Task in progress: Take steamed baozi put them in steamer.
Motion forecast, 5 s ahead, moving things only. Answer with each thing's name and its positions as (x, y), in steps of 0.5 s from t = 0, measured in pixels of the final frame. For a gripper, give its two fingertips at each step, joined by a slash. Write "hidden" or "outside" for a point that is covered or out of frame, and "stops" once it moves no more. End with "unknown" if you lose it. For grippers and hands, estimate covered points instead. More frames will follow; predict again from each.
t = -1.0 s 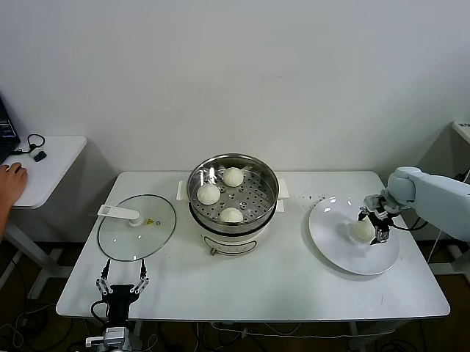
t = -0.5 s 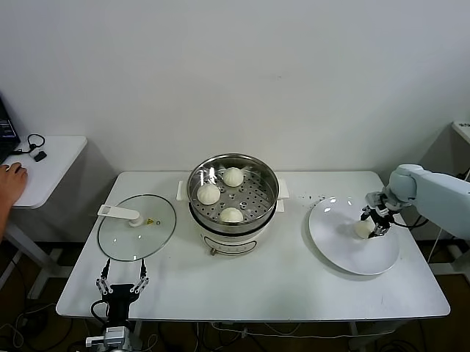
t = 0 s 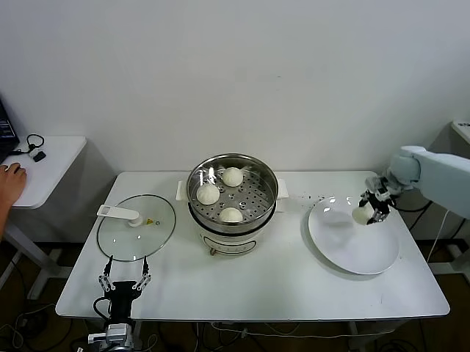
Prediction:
white steamed baozi: (362, 214) (342, 178) (307, 162) (277, 167) (259, 180) (257, 188) (257, 191) (256, 197) stops
robot's right gripper: (361, 209)/(368, 224) (344, 171)/(352, 188) (307, 150)/(313, 167) (274, 157)/(280, 174) (258, 170)/(263, 186) (255, 180)/(260, 196) (255, 179)/(261, 198) (255, 167)/(260, 191) (259, 143)/(260, 168) (266, 126)/(259, 153) (298, 123)/(280, 147)

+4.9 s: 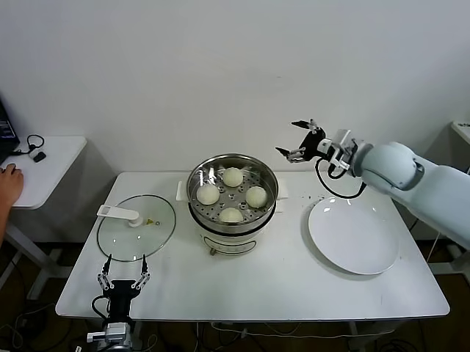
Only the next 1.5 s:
robot's right gripper: (293, 122)/(276, 147) (307, 127)/(282, 147) (321, 160)/(292, 172) (321, 215)/(292, 220)

